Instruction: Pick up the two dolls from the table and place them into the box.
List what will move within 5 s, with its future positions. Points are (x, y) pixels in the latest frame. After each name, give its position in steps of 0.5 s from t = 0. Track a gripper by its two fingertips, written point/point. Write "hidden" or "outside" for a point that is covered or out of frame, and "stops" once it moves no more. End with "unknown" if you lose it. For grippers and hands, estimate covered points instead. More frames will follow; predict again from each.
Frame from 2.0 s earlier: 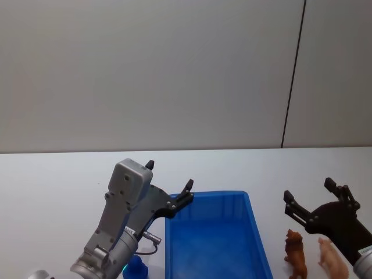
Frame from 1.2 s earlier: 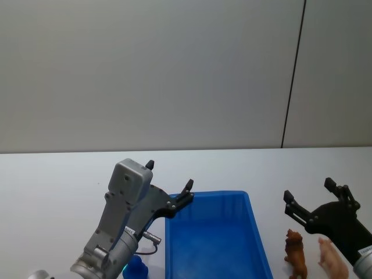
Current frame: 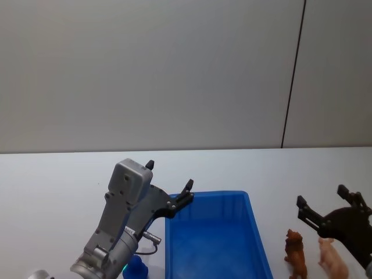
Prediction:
pink toy pig: (333, 260) (333, 260) (333, 260) (333, 260) (332, 257) (327, 241) (306, 212) (265, 209) (236, 239) (206, 268) (206, 268)
robot's right gripper: (299, 200)/(338, 189) (316, 215)/(355, 206) (322, 242)/(361, 233) (317, 264)/(353, 254) (321, 269)/(341, 264) (320, 250)/(334, 246) (297, 220)/(311, 215) (256, 215)/(269, 208) (228, 220)/(250, 206) (235, 221)/(267, 202) (262, 225)/(297, 209)

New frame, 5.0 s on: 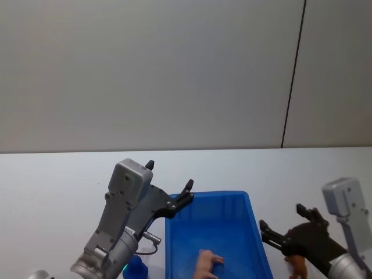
brown toy lion: (296, 255) (296, 255) (296, 255) (296, 255) (290, 247) (283, 226) (264, 214) (240, 222) (216, 230) (207, 233) (207, 233)
robot's left gripper: (151, 163)/(188, 182) (151, 163)/(188, 182) (151, 163)/(188, 182) (151, 163)/(188, 182) (151, 163)/(188, 182) (151, 163)/(188, 182) (151, 163)/(188, 182) (151, 163)/(188, 182) (151, 163)/(188, 182) (151, 163)/(188, 182) (145, 168)/(182, 186)
robot's right gripper: (262, 225)/(297, 209) (281, 241)/(317, 226) (280, 260)/(315, 246) (279, 271)/(302, 261) (285, 265)/(295, 260) (280, 237)/(290, 232) (257, 218)/(267, 213) (234, 218)/(254, 205) (241, 216)/(274, 199) (266, 214)/(301, 201) (276, 215)/(313, 203)

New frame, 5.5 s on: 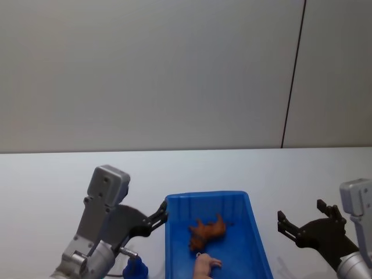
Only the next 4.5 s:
blue toy duck: (135, 269) (135, 269) (135, 269) (135, 269) (134, 269) (130, 260) (141, 230) (169, 236) (189, 263) (189, 261)
robot's left gripper: (126, 189)/(162, 204) (112, 217)/(148, 229) (108, 236)/(143, 247) (117, 246)/(148, 257) (126, 259)/(141, 265) (126, 251)/(137, 255) (138, 220)/(145, 223) (170, 203)/(179, 208) (203, 194)/(227, 214) (217, 191)/(248, 220)

